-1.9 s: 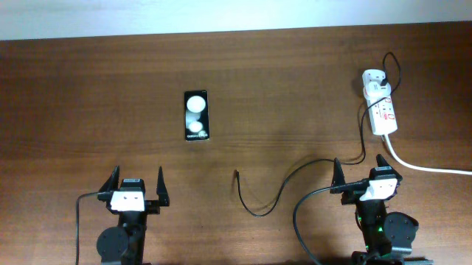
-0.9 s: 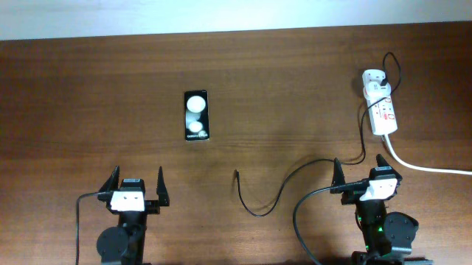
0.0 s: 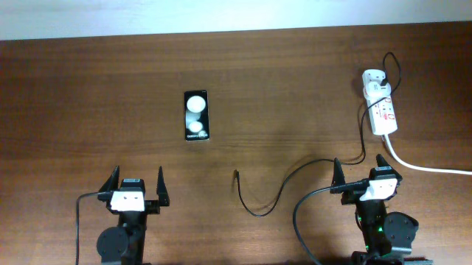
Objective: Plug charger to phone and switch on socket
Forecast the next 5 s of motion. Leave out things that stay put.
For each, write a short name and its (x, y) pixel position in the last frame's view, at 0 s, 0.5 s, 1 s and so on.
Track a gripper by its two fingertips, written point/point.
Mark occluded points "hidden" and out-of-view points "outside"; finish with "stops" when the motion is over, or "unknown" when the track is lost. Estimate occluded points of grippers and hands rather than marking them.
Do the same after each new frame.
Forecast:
robot's left gripper: (119, 169)/(159, 169) (111, 166)/(154, 165) (106, 97)/(150, 97) (122, 78)/(163, 77) (170, 78)/(207, 78) (180, 105)/(213, 103) (181, 116)/(213, 113) stops

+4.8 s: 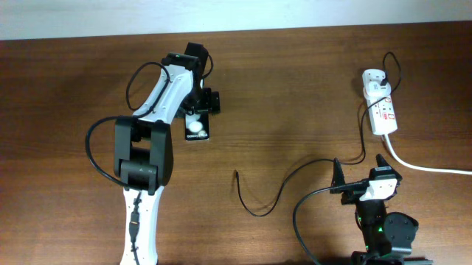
black smartphone: (196, 115) (196, 115) (196, 115) (196, 115) (196, 115) (196, 115) (196, 115) (196, 114) (196, 113) (235, 99) (258, 88)
robot's left gripper: (183, 118)/(213, 114) (185, 117)/(211, 114) (183, 117)/(213, 114) (184, 118)/(212, 115) (184, 118)/(211, 115) (184, 119)/(211, 116) (186, 118)/(209, 116) (186, 118)/(209, 116) (185, 115)/(208, 113) (232, 102)/(249, 90) (256, 98)/(264, 71)

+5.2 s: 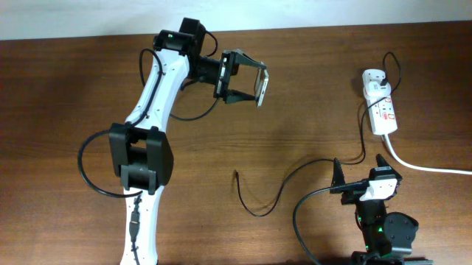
black smartphone: (261, 85) (247, 79) (247, 78) (243, 70) (232, 58) (254, 57) (276, 56) (286, 57) (289, 58) (293, 59) (296, 57)
robot's left gripper: (258, 96)/(265, 67) (244, 89)/(249, 60) (244, 89)/(249, 60) (240, 75)/(249, 58) (228, 67)/(232, 46) (238, 54)/(243, 32) (266, 65)/(274, 42) (279, 71)/(289, 48) (284, 73)/(294, 50) (285, 74)/(295, 51) (282, 76)/(295, 47)
robot's right gripper: (337, 159)/(376, 155) (337, 159)/(376, 155) (337, 159)/(376, 155) (337, 159)/(376, 155) (344, 145)/(383, 144) (283, 88)/(314, 76) (273, 77)/(301, 75) (270, 75)/(300, 75) (273, 75)/(295, 75) (279, 75)/(290, 75) (288, 74)/(289, 74)

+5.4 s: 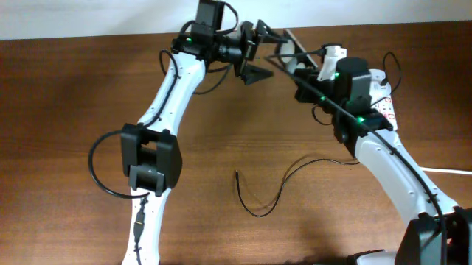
black smartphone: (299, 56) (297, 59) (297, 54) (294, 51) (284, 54) (284, 54) (284, 54) (284, 54) (286, 53) (281, 50) (243, 48)
robot's left gripper: (274, 73)/(286, 41) (257, 61)/(266, 29) (261, 55)/(271, 24) (274, 61)/(283, 25) (274, 51)/(282, 16) (278, 46)/(283, 26) (279, 41)/(281, 31) (279, 41)/(281, 31) (281, 38)/(281, 36) (282, 38)/(282, 37) (208, 21)/(208, 20)
robot's right gripper: (298, 71)/(299, 71) (295, 69)/(295, 69) (296, 57)/(296, 58) (290, 58)/(290, 59) (283, 60)/(283, 61) (283, 61)/(283, 61) (283, 60)/(283, 60) (283, 60)/(283, 60) (284, 58)/(284, 59) (289, 38)/(279, 74) (271, 51)/(276, 76)

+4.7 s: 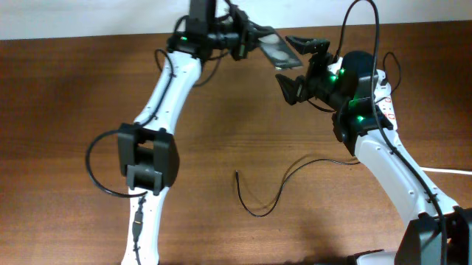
black smartphone: (277, 49) (220, 48) (191, 46) (186, 45) (186, 44) (185, 44) (185, 44) (185, 44) (186, 34) (187, 22) (186, 19)
black charger cable: (327, 159) (327, 159) (327, 159) (327, 159) (327, 159) (325, 156) (321, 149) (312, 135) (305, 118) (304, 107) (303, 106)
robot's left gripper: (272, 34)/(272, 33) (204, 23)/(204, 22) (192, 22)/(192, 21) (188, 21)/(188, 20) (188, 21)/(188, 20) (188, 21)/(188, 20) (188, 21)/(188, 20) (187, 20)/(187, 20) outside outside outside
robot's right gripper: (287, 39)/(278, 74) (255, 85)/(269, 98) (227, 166)/(260, 161) (223, 179)/(256, 174) (227, 183)/(250, 178) (236, 181)/(243, 180) (238, 181)/(238, 181) (198, 134)/(198, 134) (204, 91)/(204, 91) (202, 62)/(202, 63) (202, 64)/(202, 64)

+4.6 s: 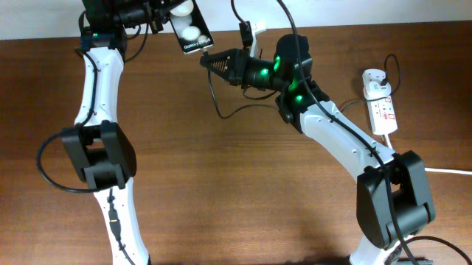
robot's right gripper: (203, 61)/(203, 61) (202, 65)/(202, 65) (197, 70)/(197, 70) stops

